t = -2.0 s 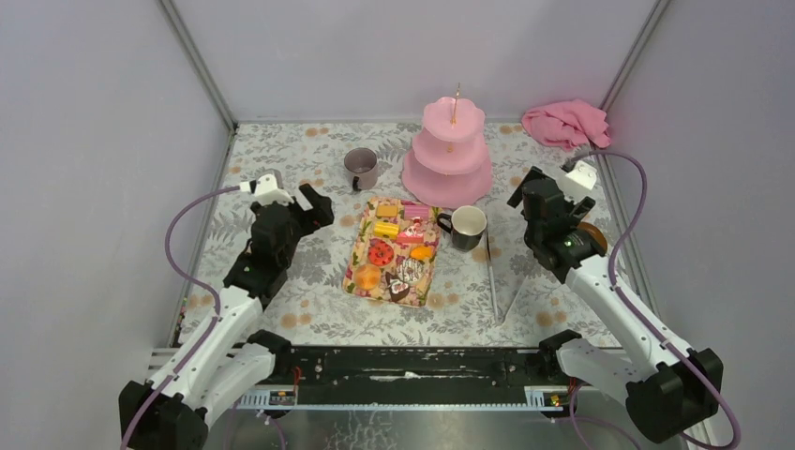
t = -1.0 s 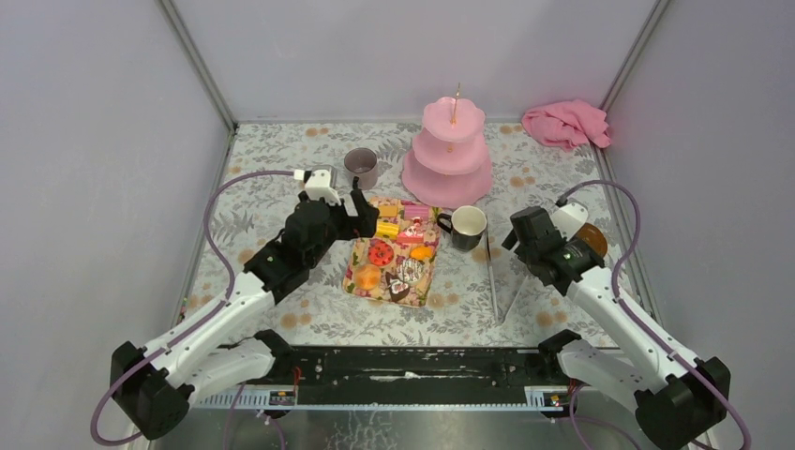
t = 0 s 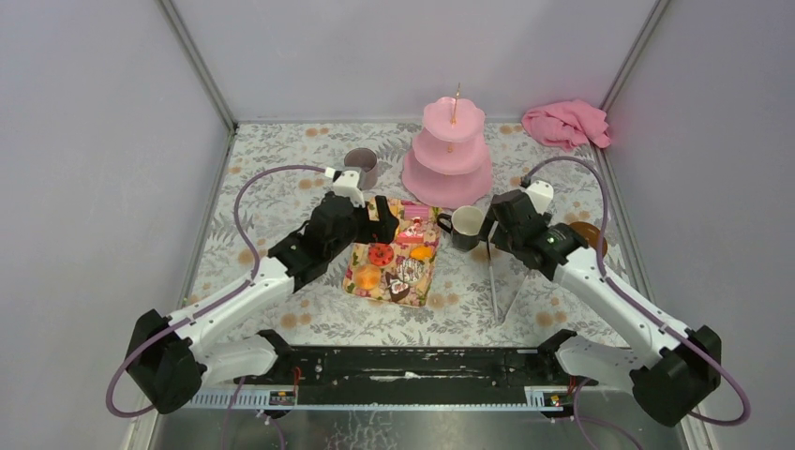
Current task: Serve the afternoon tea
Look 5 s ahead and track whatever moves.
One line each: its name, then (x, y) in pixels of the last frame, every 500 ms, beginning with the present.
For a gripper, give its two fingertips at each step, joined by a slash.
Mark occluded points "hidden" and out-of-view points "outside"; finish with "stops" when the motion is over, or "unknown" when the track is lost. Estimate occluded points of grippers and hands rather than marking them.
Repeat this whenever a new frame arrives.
left gripper: (360, 199)/(380, 196) (366, 198)/(385, 195) (370, 198)/(388, 195) (373, 199)/(392, 197) (378, 201)/(396, 199) (382, 202)/(400, 201) (393, 210)/(411, 212) (437, 221)/(454, 228) (454, 238)/(465, 247) (453, 239)/(459, 248) (452, 241)/(457, 249)
right gripper: (482, 239)/(494, 205) (470, 228)/(483, 206) (470, 224)/(484, 214) (472, 224)/(484, 218) (474, 224)/(484, 221) (475, 225)/(484, 223) (478, 219)/(486, 219) (485, 225)/(493, 225) (488, 231)/(495, 231) stops

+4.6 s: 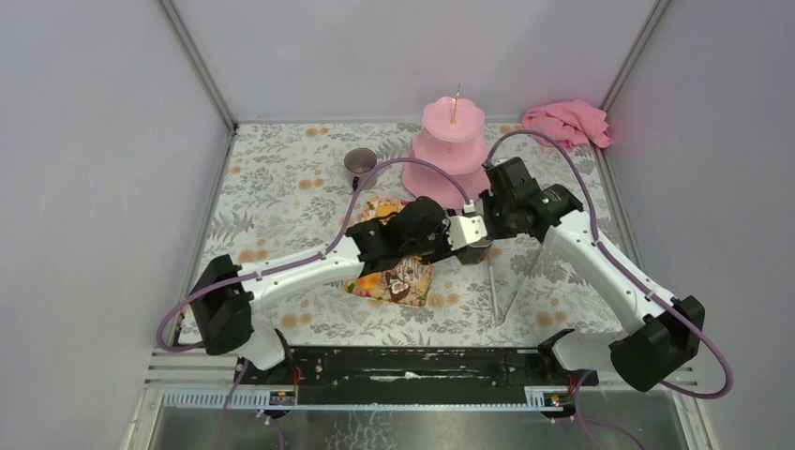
right gripper: (484, 232)/(492, 232) (484, 232)/(492, 232) (485, 234)/(493, 233) (485, 233)/(495, 233) (477, 218)/(493, 224) (488, 213)/(505, 217) (525, 222)/(539, 235) (549, 233)/(557, 255) (582, 236)/(583, 259) (606, 237)/(605, 259) (609, 237)/(608, 258)

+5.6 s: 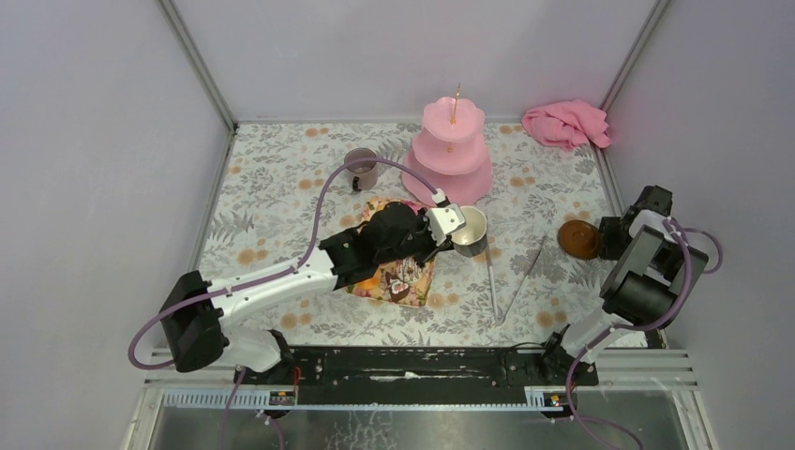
black mug with cream interior: (467, 230) (466, 229) (465, 227) (464, 220) (487, 213) (510, 206) (524, 203) (529, 204) (528, 211) (529, 208) (531, 205)
brown wooden saucer: (579, 239) (563, 227) (547, 216) (534, 210) (534, 210) (533, 210) (533, 210) (533, 210) (533, 210) hidden hidden
left gripper: (448, 240)/(453, 247) (448, 239)/(453, 247) (446, 237)/(451, 245) (445, 230)/(450, 237) (468, 221)/(473, 228) (491, 213)/(496, 219) (505, 209)/(509, 216) (510, 210)/(515, 217) (509, 215)/(514, 223) (510, 215)/(515, 224) (508, 189)/(521, 213)
right gripper: (599, 235)/(599, 247) (582, 222)/(584, 233) (565, 206)/(569, 219) (550, 184)/(560, 207) (557, 178)/(567, 204) (565, 172)/(573, 201) (564, 180)/(574, 210) (556, 199)/(568, 225) (540, 209)/(553, 231) (537, 216)/(547, 228) (537, 213)/(547, 223)

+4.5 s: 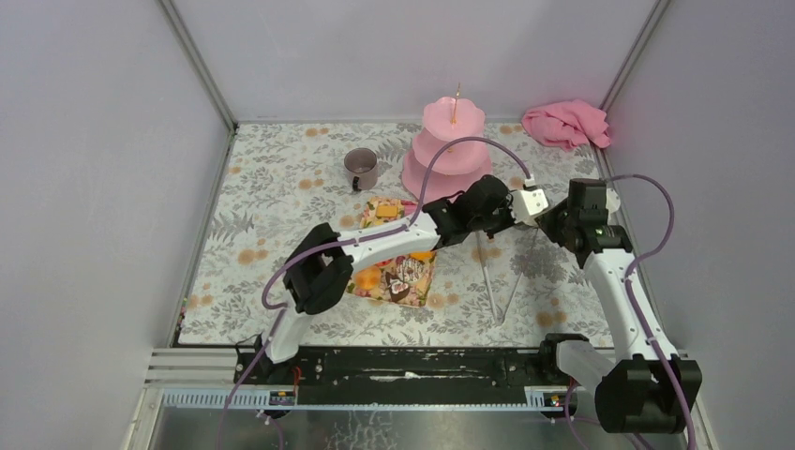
black mug with cream interior: (529, 208) (531, 205) (530, 201) (529, 171) (526, 158) (528, 167) (532, 179) (535, 192) stops
left gripper: (511, 215)/(515, 224) (507, 187)/(521, 212) (499, 156)/(521, 194) (478, 153)/(507, 192) (455, 158)/(487, 196) (442, 162)/(476, 197) (432, 165)/(467, 198) (422, 169)/(459, 199) stops
right gripper: (537, 216)/(547, 227) (537, 212)/(547, 223) (538, 207)/(547, 216) (540, 172)/(548, 181) (538, 153)/(546, 163) (540, 159)/(548, 169) (543, 171)/(551, 180) (546, 183)/(554, 191) (546, 187)/(553, 195) (543, 188)/(554, 202) (544, 179)/(559, 196)

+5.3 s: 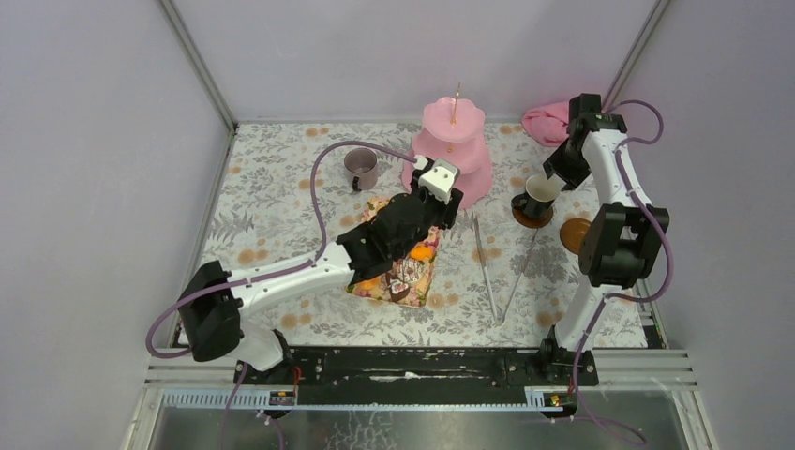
left gripper: (422, 163)/(461, 193) (399, 157)/(439, 179) (340, 143)/(385, 146) (325, 137)/(359, 135) (333, 143)/(355, 138) (342, 150)/(361, 145) (344, 153)/(364, 149) (345, 154)/(365, 152) stops
right gripper: (545, 170)/(564, 189) (540, 177)/(560, 195) (515, 192)/(533, 209) (559, 200)/(575, 221) (595, 209)/(603, 229) (597, 219)/(601, 236) (593, 223)/(597, 240) (597, 217)/(600, 234) (602, 210)/(606, 227) (597, 211)/(600, 228) (588, 216)/(590, 231)

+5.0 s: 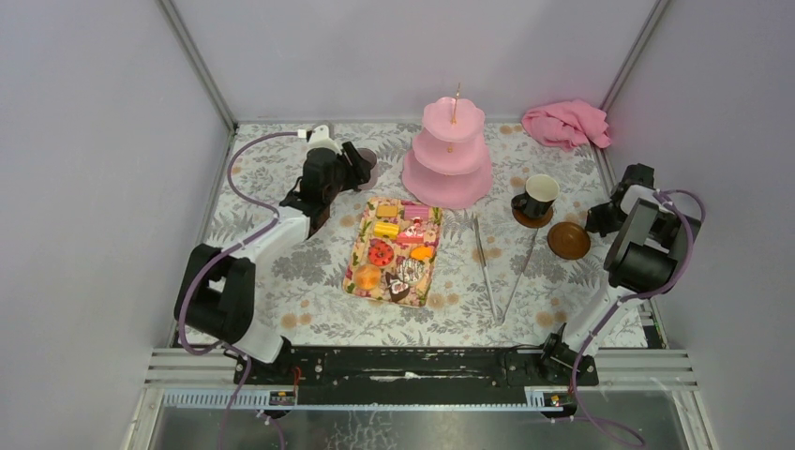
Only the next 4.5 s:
mauve mug: (360, 168) (360, 168) (360, 168) (360, 168) (360, 168) (360, 168) (360, 168) (359, 166) (353, 150) (349, 140)
left gripper: (344, 159)/(363, 157) (342, 158)/(359, 157) (349, 170)/(368, 170) (350, 178)/(368, 179) (351, 182)/(367, 183) (352, 185)/(365, 186) (353, 185)/(361, 186) (352, 183)/(359, 184) (347, 167)/(355, 168) (344, 157)/(352, 158)
right gripper: (588, 216)/(589, 231) (602, 194)/(608, 213) (601, 183)/(609, 204) (603, 177)/(612, 199) (604, 171)/(613, 195) (604, 168)/(614, 193) (601, 169)/(612, 194) (591, 168)/(604, 193) (583, 160)/(599, 190) (578, 155)/(595, 188)

